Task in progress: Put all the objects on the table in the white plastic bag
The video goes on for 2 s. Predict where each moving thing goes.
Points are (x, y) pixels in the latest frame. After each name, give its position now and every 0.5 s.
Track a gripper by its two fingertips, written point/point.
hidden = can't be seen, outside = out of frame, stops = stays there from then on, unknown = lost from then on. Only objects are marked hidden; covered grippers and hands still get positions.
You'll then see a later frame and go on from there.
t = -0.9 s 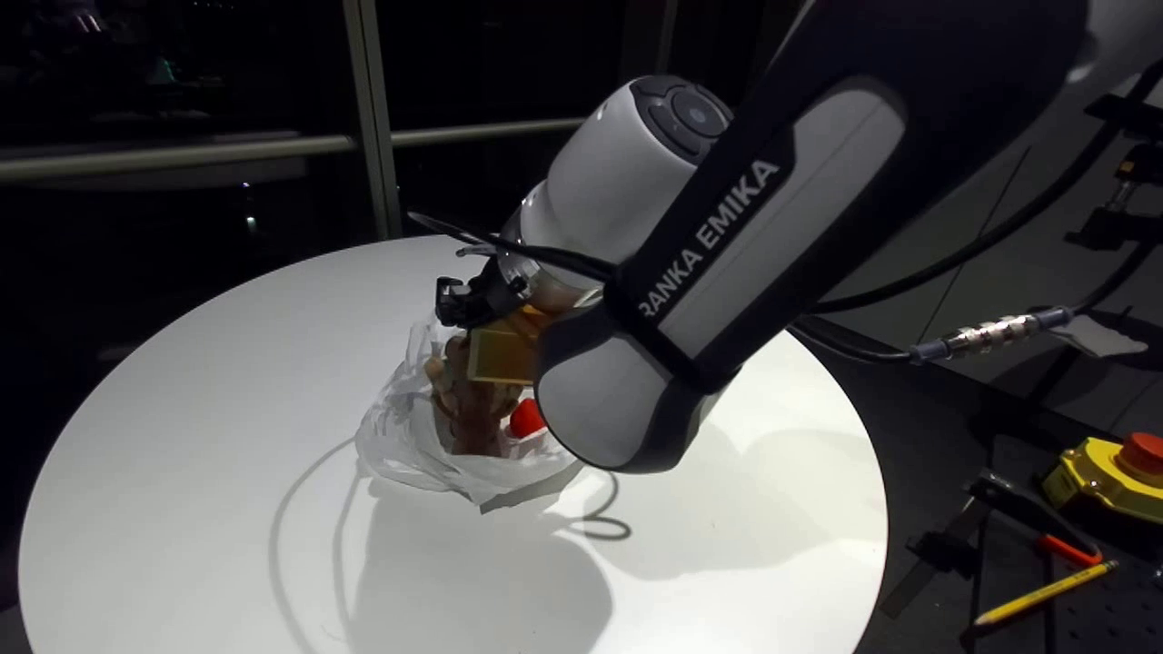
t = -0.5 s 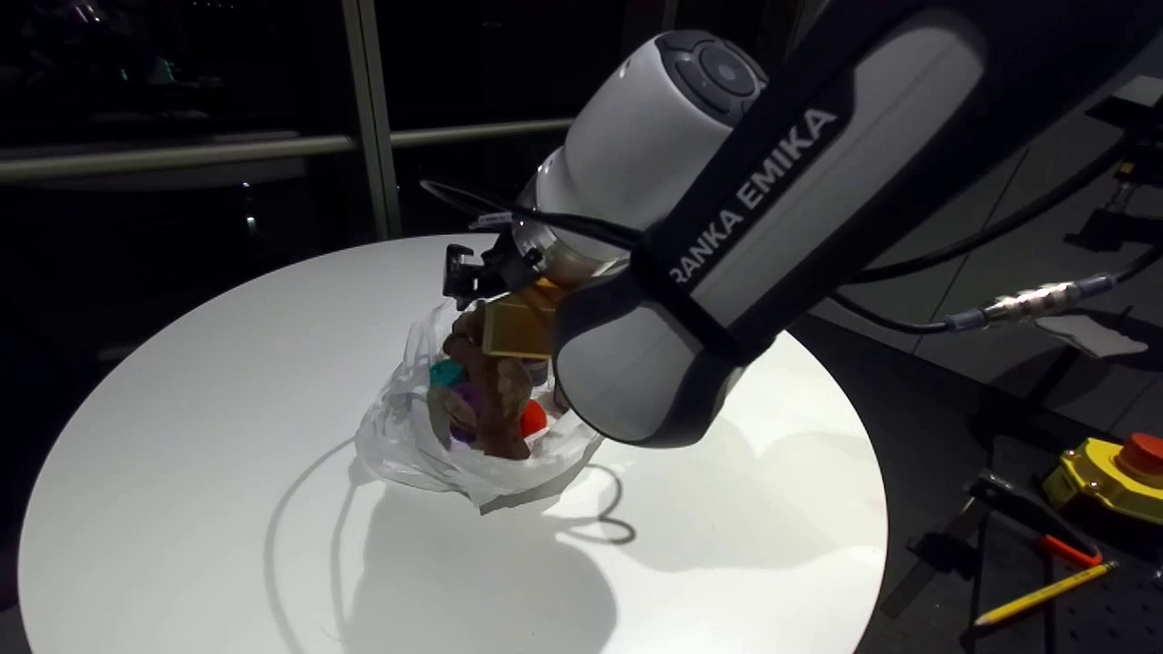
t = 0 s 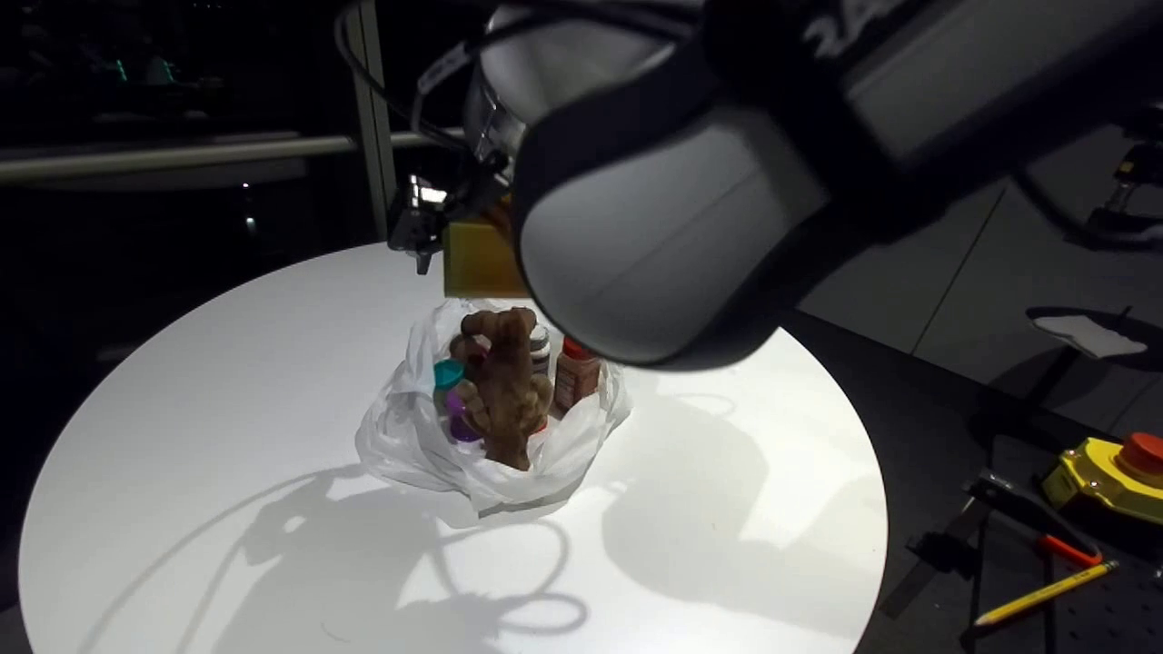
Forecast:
gripper: (518, 266)/(423, 263) (613, 163)/(522, 179) (712, 97)/(647, 112) (825, 170)/(798, 196) (865, 175)/(851, 201)

